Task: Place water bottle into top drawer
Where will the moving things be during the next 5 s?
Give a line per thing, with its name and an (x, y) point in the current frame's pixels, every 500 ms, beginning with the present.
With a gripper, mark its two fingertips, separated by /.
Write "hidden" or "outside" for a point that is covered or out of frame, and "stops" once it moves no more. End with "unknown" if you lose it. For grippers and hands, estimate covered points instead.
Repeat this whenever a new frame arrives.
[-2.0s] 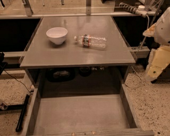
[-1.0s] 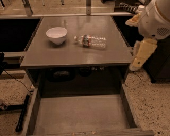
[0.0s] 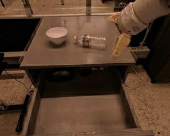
robot gripper: (112, 58)/(107, 19) (111, 57)/(104, 19) (107, 55)/(101, 20) (106, 54)/(100, 23) (103, 53)/(98, 25) (99, 52)/(95, 25) (95, 51)/(94, 27) (93, 50)/(94, 28) (91, 48)/(93, 30) (91, 44)/(92, 36) (91, 43)/(91, 36)

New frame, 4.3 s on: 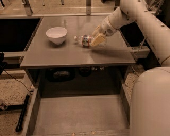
clear plastic water bottle: (91, 41) (91, 41) (91, 41) (93, 42) (99, 43) (104, 45) (111, 50) (116, 58) (119, 64) (116, 69) (109, 80)
robot gripper: (91, 45)/(92, 36) (91, 43)/(91, 36) (91, 43)/(91, 36) (93, 44)/(93, 36) (98, 46)/(99, 37) (104, 48)/(105, 38) (111, 55)/(111, 43) (115, 63)/(117, 50) (117, 69)/(118, 57) (115, 74)/(115, 62) (109, 86)/(109, 73)

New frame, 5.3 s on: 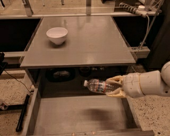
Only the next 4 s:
clear plastic water bottle: (105, 87) (102, 91) (100, 93) (97, 94) (95, 95) (96, 95) (96, 96) (95, 96) (95, 97)
robot gripper: (105, 94)/(105, 81) (103, 98)/(102, 84) (101, 100)/(100, 87) (97, 100)/(97, 88) (96, 100)/(96, 90) (96, 101)/(97, 90) (96, 101)/(97, 90) (97, 106)/(98, 86) (98, 112)/(99, 83)

